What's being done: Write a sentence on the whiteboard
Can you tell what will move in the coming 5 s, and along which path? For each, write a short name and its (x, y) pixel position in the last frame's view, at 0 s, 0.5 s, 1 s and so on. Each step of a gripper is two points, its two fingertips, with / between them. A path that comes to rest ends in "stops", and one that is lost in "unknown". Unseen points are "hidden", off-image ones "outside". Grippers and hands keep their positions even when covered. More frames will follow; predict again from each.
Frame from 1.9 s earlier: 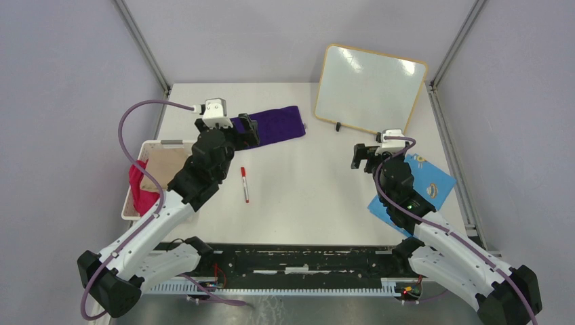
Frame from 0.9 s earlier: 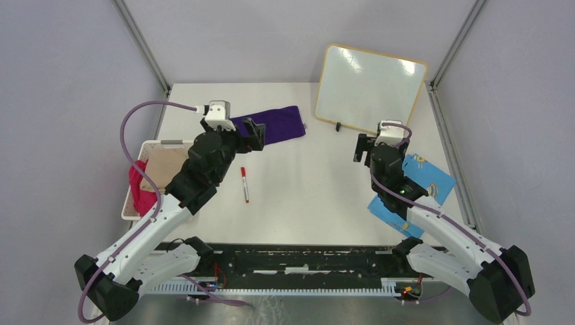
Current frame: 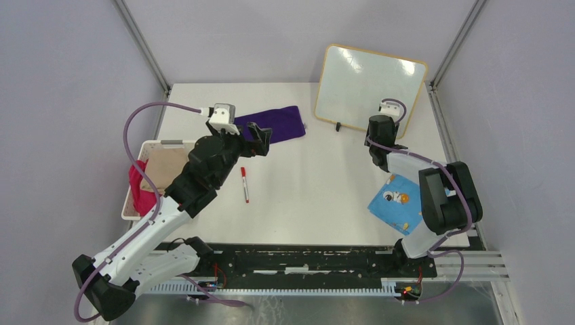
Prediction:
yellow-framed whiteboard: (370, 90) (370, 90) (370, 90) (370, 90) (362, 111) (352, 128) (332, 137) (329, 137) (325, 138) stops
robot's left gripper: (243, 126)/(269, 128) (245, 127)/(271, 130) (247, 128)/(273, 131) (248, 129)/(274, 131) (248, 128)/(274, 131) (248, 128)/(274, 131) (242, 127)/(268, 128) (240, 127)/(266, 127) (237, 126)/(264, 126) (218, 128)/(245, 125) (203, 129)/(230, 121)
robot's right gripper: (375, 136)/(387, 138) (376, 135)/(386, 136) (377, 135)/(382, 136) (378, 136)/(380, 137) (376, 159)/(378, 159) (360, 177)/(363, 176) (346, 182)/(348, 182) (342, 183)/(348, 182) (339, 179)/(352, 176) (299, 198)/(309, 190) (247, 190)/(254, 184)

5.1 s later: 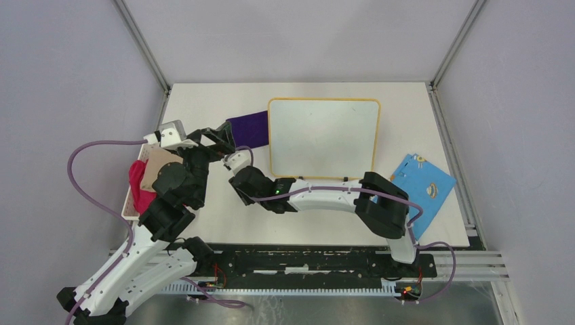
robot's left gripper: (201, 129)/(228, 121) (200, 129)/(227, 121) (200, 129)/(227, 121) (202, 129)/(229, 122) (212, 129)/(239, 123) (213, 129)/(240, 123) (221, 129)/(248, 125) (269, 133)/(291, 143) (309, 147)/(320, 158) (320, 154)/(326, 162) (324, 158)/(326, 160)
robot's right gripper: (242, 191)/(250, 185) (240, 194)/(247, 189) (248, 193)/(251, 190) (290, 205)/(291, 204) (307, 213)/(313, 208) (303, 207)/(308, 202) (313, 207)/(313, 207) (325, 186)/(325, 186) (324, 178)/(324, 178) stops

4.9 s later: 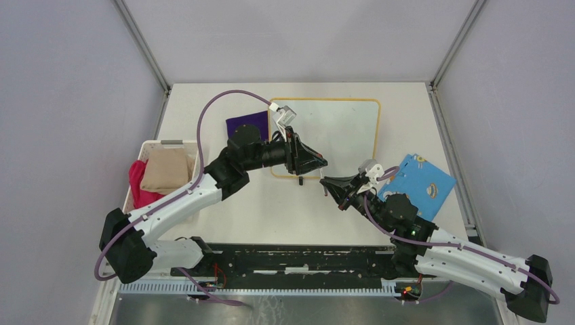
white marker pen: (323, 178) (320, 184) (313, 186) (308, 188) (306, 188) (305, 188) (306, 189) (308, 190) (321, 187) (340, 181) (342, 182)
red marker cap: (320, 160) (318, 165) (311, 165) (305, 166) (301, 165) (300, 165) (300, 165) (289, 157) (278, 149) hidden (251, 185)
robot's left gripper: (323, 157)/(327, 162) (323, 157)/(325, 159) (318, 160)/(319, 161) (312, 161)/(312, 163) (308, 161)/(308, 167) (308, 166)/(308, 174) (309, 171)/(309, 172) (307, 169)/(307, 169) (290, 149)/(290, 149) (255, 169)/(255, 169) (247, 185)/(247, 185)
robot's right gripper: (322, 179)/(322, 179) (318, 182)/(323, 177) (307, 189)/(314, 176) (299, 187)/(301, 181) (296, 183)/(296, 183) (296, 183)/(296, 183) (296, 183)/(296, 183) (299, 185)/(299, 185) (305, 187)/(305, 187) (334, 177)/(334, 177) (336, 179)/(336, 179)

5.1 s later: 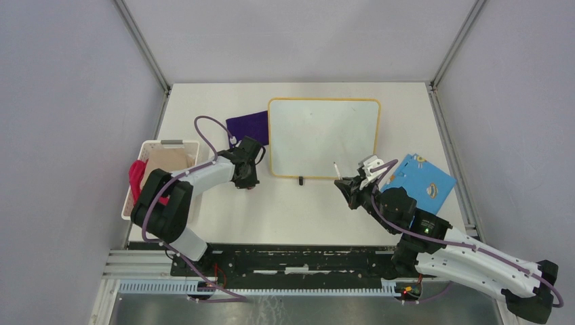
white marker pen: (342, 182) (343, 181) (341, 182) (337, 181) (328, 182) (315, 186) (313, 186) (312, 186) (312, 186) (312, 185) (308, 167)
robot's left gripper: (250, 186)/(250, 186) (248, 185)/(253, 184) (240, 184)/(260, 179) (266, 135)/(284, 139) (300, 147)/(305, 163) (309, 170)/(311, 185) (311, 175)/(312, 184) (313, 181)/(313, 185) (314, 181)/(314, 185) (314, 183)/(314, 183) (305, 149)/(305, 149)
robot's right gripper: (338, 179)/(338, 179) (339, 179)/(339, 179) (337, 180)/(337, 180) (331, 179)/(331, 179) (320, 181)/(320, 181) (310, 185)/(310, 185) (310, 187)/(310, 187) (309, 188)/(309, 188) (309, 188)/(309, 188) (310, 189)/(310, 188) (320, 177)/(330, 161)

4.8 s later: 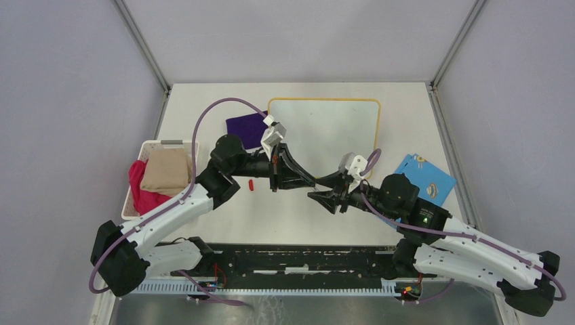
white marker pen: (313, 184) (303, 148) (274, 115) (278, 107) (286, 111) (288, 113) (294, 115) (299, 117) stops
robot's left gripper: (315, 181)/(315, 181) (291, 132)/(291, 132) (245, 97)/(245, 97) (259, 100)/(259, 100) (268, 102)/(268, 102) (271, 104)/(271, 104) (279, 106)/(279, 106) (285, 106)/(285, 106) (292, 108)/(292, 108) stops
robot's right gripper: (308, 193)/(314, 180) (318, 167)/(328, 150) (286, 152)/(294, 132) (301, 141)/(299, 118) (307, 129)/(305, 110) (302, 126)/(300, 110) (301, 118)/(301, 110) (308, 118)/(308, 112) (307, 119)/(307, 114) stops

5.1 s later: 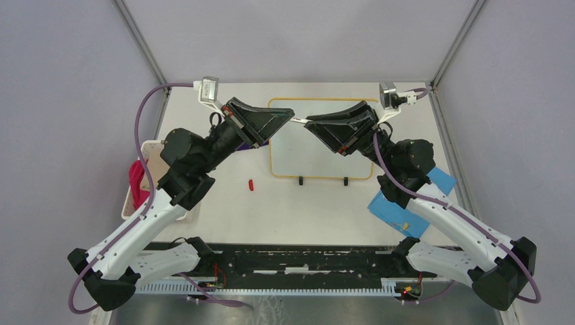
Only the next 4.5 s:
white marker pen: (302, 121) (302, 122) (320, 124) (338, 130) hidden (325, 156) (320, 167) (325, 169) (328, 167) (330, 166)
robot's left gripper: (292, 109)/(292, 109) (292, 109)/(292, 109) (276, 112)/(284, 116) (237, 125)/(259, 130) (247, 133)/(271, 139) (249, 132)/(275, 136) (243, 135)/(264, 135) (247, 116)/(267, 109) (233, 125)/(256, 118) (250, 131)/(268, 130)
robot's right gripper: (307, 122)/(307, 117) (308, 120)/(308, 119) (322, 123)/(323, 121) (349, 121)/(352, 120) (327, 144)/(329, 143) (323, 150)/(325, 149) (313, 165)/(316, 163) (323, 165)/(325, 163) (326, 163)/(329, 162) (329, 163)/(331, 161)

